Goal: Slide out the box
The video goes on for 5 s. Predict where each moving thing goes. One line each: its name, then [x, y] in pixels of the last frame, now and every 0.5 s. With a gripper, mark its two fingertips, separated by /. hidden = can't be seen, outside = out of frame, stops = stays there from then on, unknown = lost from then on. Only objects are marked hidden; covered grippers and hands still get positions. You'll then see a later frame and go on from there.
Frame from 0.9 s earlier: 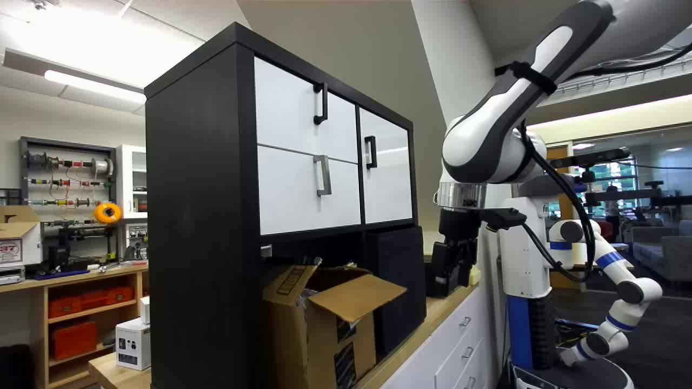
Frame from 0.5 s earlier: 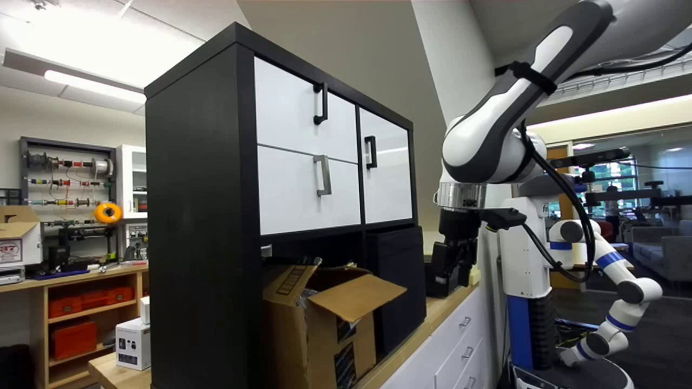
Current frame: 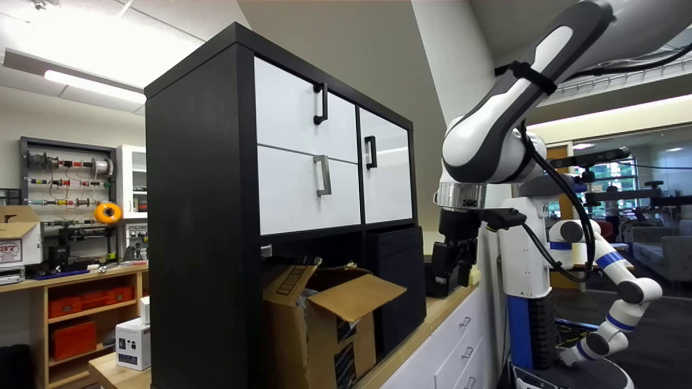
gripper: [463, 286]/[444, 295] [463, 286]/[444, 295] [462, 285]/[444, 295] [451, 291]/[430, 300] [417, 287]/[395, 296] [387, 271]/[371, 285] [377, 263]/[366, 275] [367, 264]/[368, 279] [352, 265]/[361, 285] [342, 274]/[354, 296] [337, 289]/[349, 312]

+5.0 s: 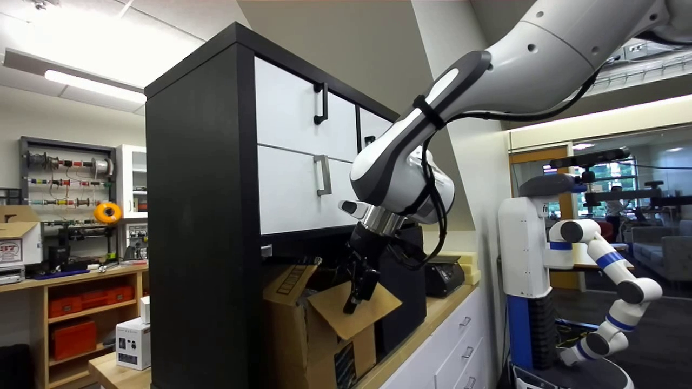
brown cardboard box: [305, 326] [305, 326] [305, 326] [309, 327] [323, 329] [338, 332] [353, 335] [364, 337] stops
gripper: [337, 289]/[349, 312] [335, 294]/[341, 306] [338, 295]/[341, 301] [345, 295]/[348, 301] [369, 298]/[373, 303] [396, 301]/[401, 306] [420, 304]/[426, 310] [436, 308]/[443, 314] [431, 305]/[441, 315] [426, 297]/[436, 315] [418, 276]/[417, 291]

